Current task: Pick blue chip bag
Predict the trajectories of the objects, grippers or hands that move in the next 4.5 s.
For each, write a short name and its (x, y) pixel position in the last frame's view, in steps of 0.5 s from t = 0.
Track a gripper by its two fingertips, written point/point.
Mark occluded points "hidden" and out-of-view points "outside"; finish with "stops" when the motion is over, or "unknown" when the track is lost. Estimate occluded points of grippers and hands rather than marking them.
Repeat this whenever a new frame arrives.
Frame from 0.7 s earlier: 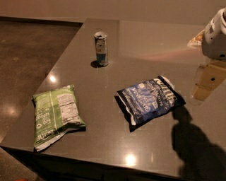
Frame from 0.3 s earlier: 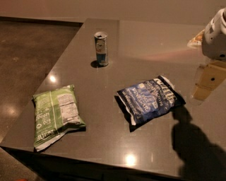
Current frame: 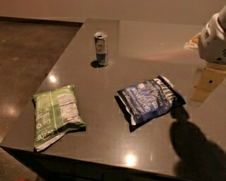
blue chip bag: (150, 100) (150, 100) (150, 100) (150, 100) (150, 100) (151, 104) (152, 101) (152, 94) (154, 82) (157, 74)
robot gripper: (194, 105)/(185, 48) (188, 108)/(172, 53) (182, 110)/(162, 60) (175, 113)/(153, 67) (170, 116)/(147, 72) (163, 111)/(148, 85) (159, 101)/(151, 87) (159, 90)/(154, 81) (162, 78)/(157, 69) (165, 70)/(160, 60)

